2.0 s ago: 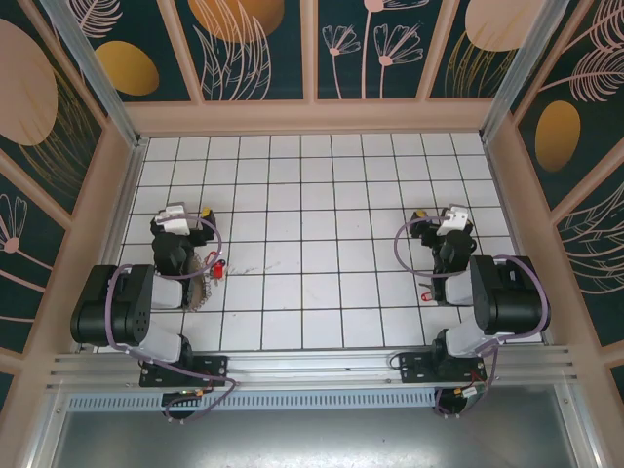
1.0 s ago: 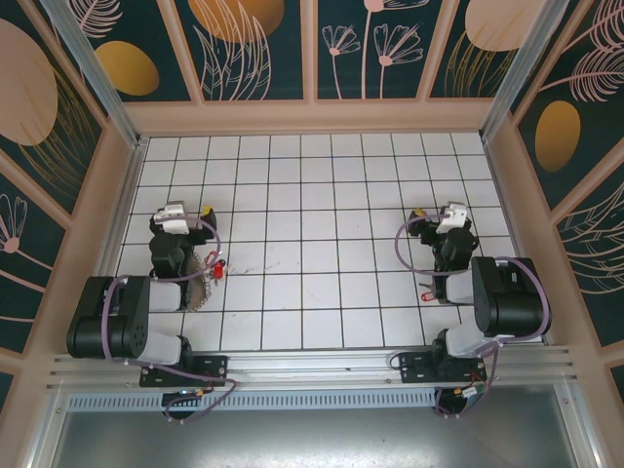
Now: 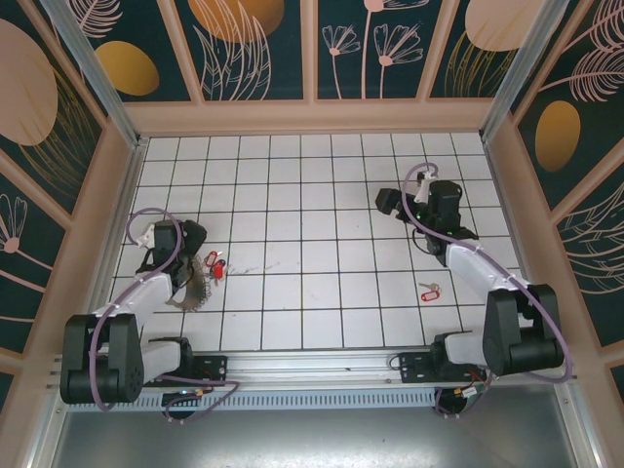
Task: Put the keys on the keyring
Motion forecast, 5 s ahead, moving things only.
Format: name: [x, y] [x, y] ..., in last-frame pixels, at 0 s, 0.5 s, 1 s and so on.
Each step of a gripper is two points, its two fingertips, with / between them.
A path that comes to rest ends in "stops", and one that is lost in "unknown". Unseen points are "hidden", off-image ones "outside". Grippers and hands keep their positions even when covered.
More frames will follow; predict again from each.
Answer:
large metal keyring with tagged keys: [189, 281] [191, 280] [238, 254] [265, 242] [277, 236] [278, 235] [280, 233] stops
robot's left gripper: [175, 257]/[193, 230] [188, 260]/[204, 233] [236, 235]/[252, 211] [274, 219]/[290, 197] [242, 219]/[262, 197] [244, 234]/[261, 217] [252, 233]/[267, 217] [256, 230]/[272, 215] stops
robot's right gripper: [381, 194]/[407, 202] [362, 197]/[388, 202] [335, 208]/[361, 211] [334, 209]/[361, 214] [324, 203]/[343, 206] [294, 205]/[309, 207] [291, 214]/[305, 217] [293, 214]/[304, 217] [294, 213]/[303, 216] [302, 207]/[314, 210] [298, 208]/[308, 210]

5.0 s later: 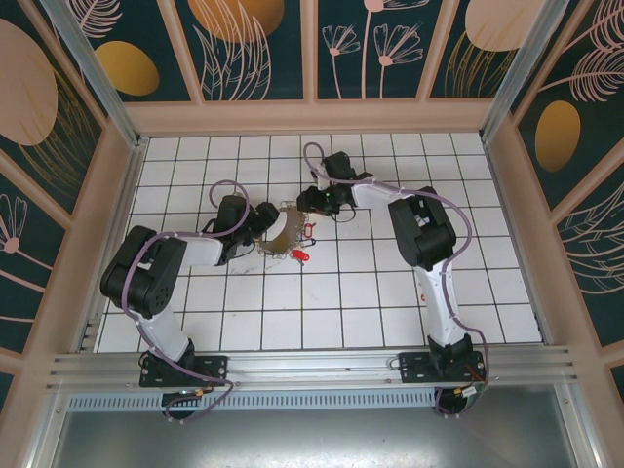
large metal keyring with tagged keys: [283, 230] [283, 230] [286, 229] [296, 223] [309, 208] [312, 203] [312, 202] [314, 192] [317, 176] [324, 174] [327, 164]
robot's left gripper: [259, 227]/[275, 213] [262, 226]/[277, 212] [262, 225]/[277, 211] [259, 227]/[278, 211] [271, 195]/[291, 183] [283, 185]/[301, 178] [295, 187]/[303, 184] [302, 182]/[302, 182] [300, 158]/[300, 158] [316, 161]/[316, 161] [311, 150]/[312, 151]
robot's right gripper: [298, 208]/[308, 210] [295, 213]/[303, 215] [302, 214]/[304, 215] [316, 203]/[318, 204] [334, 186]/[335, 186] [333, 183]/[334, 183] [333, 180]/[333, 180] [336, 179]/[337, 179] [370, 150]/[381, 149] [375, 173]/[389, 167] [343, 201]/[347, 197]

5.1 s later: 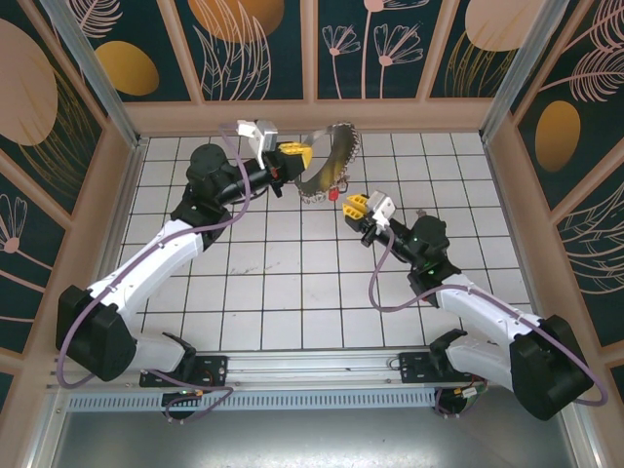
large metal keyring with tagged keys: [328, 162] [333, 161] [338, 161] [343, 161] [318, 137] [327, 143] [335, 147] stops
robot's left gripper: [310, 149]/[310, 150] [313, 148]/[313, 149] [319, 145]/[319, 146] [328, 144]/[328, 144] [306, 130]/[306, 131] [314, 131]/[315, 131] stops
robot's right gripper: [343, 203]/[347, 198] [340, 199]/[344, 196] [337, 198]/[341, 193] [341, 200]/[346, 196] [346, 207]/[350, 203] [349, 205]/[353, 201] [330, 193]/[335, 187] [325, 189]/[328, 185] [326, 184]/[331, 180] [326, 181]/[326, 180] [327, 187]/[327, 187]

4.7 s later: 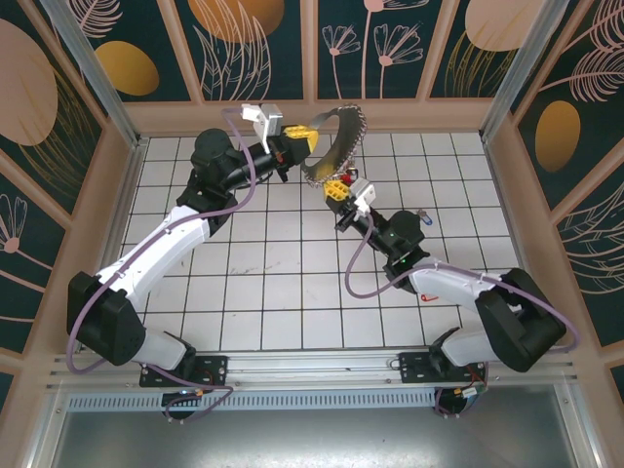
large metal keyring with tagged keys: [334, 145] [330, 145] [329, 148] [331, 154] [333, 158] [333, 157] [332, 158] stops
robot's left gripper: [314, 132]/[315, 133] [312, 133]/[313, 134] [309, 137]/[310, 137] [311, 145]/[311, 146] [313, 146]/[313, 146] [318, 143]/[318, 143] [319, 139]/[319, 139] [320, 144]/[320, 144] stops
robot's right gripper: [326, 184]/[326, 183] [334, 186]/[334, 186] [331, 189]/[333, 187] [331, 195]/[335, 191] [333, 199]/[338, 194] [332, 198]/[336, 194] [332, 199]/[336, 195] [333, 197]/[336, 194] [331, 192]/[334, 189] stops

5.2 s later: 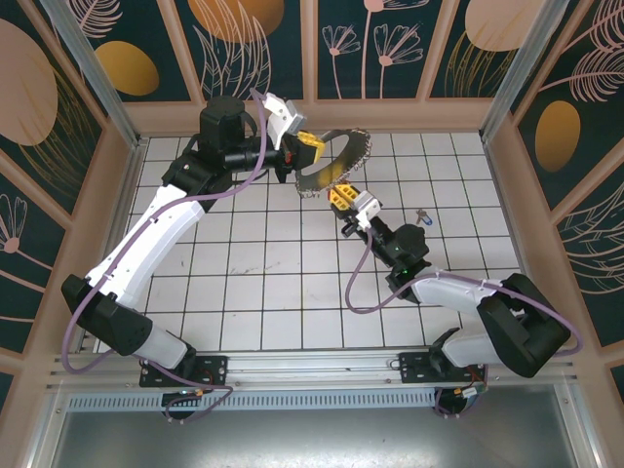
large metal keyring with tagged keys: [333, 163] [333, 163] [334, 164] [334, 164] [334, 163] [331, 163] [326, 174] [322, 194] [322, 209] [326, 235] [315, 249]
robot's left gripper: [322, 145]/[323, 146] [323, 146]/[324, 146] [324, 146]/[324, 147] [324, 146]/[324, 147] [324, 146]/[324, 147] [319, 144]/[319, 144] [305, 154]/[310, 156] [302, 192]/[308, 191] [294, 211]/[303, 208] [285, 220]/[296, 218] [279, 200]/[290, 200]
robot's right gripper: [332, 189]/[336, 186] [335, 188]/[337, 187] [333, 189]/[337, 185] [332, 188]/[335, 185] [333, 186]/[334, 186] [335, 187]/[335, 186] [340, 195]/[341, 194] [341, 203]/[341, 203] [341, 208]/[341, 208] [339, 220]/[340, 219] [312, 255]/[312, 254]

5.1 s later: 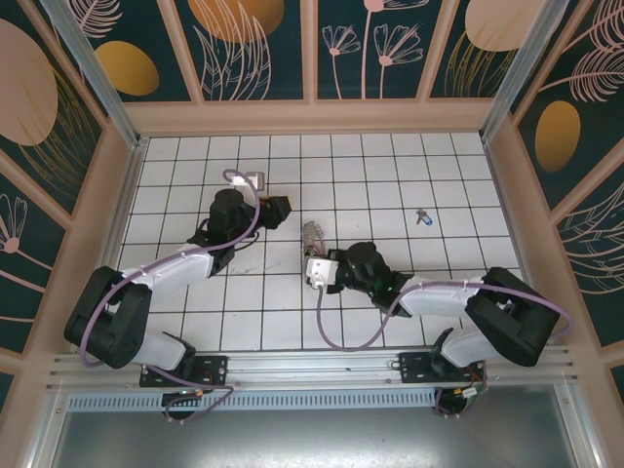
large metal keyring with tagged keys: [313, 252] [319, 263] [317, 257] [322, 257] [318, 261] [319, 260] [321, 258] [328, 258] stops
robot's left gripper: [279, 198]/[289, 198] [284, 194]/[290, 196] [300, 199]/[305, 205] [315, 218]/[317, 225] [319, 230]/[320, 238] [322, 231]/[323, 239] [327, 234]/[326, 242] [328, 240]/[327, 248] [330, 243]/[329, 251] [331, 243]/[331, 247] [331, 243]/[331, 246]
robot's right gripper: [310, 261]/[310, 261] [323, 252]/[323, 252] [325, 241]/[325, 241] [325, 247]/[325, 247] [329, 250]/[329, 250] [330, 250]/[331, 249] [333, 247]/[333, 247] stops

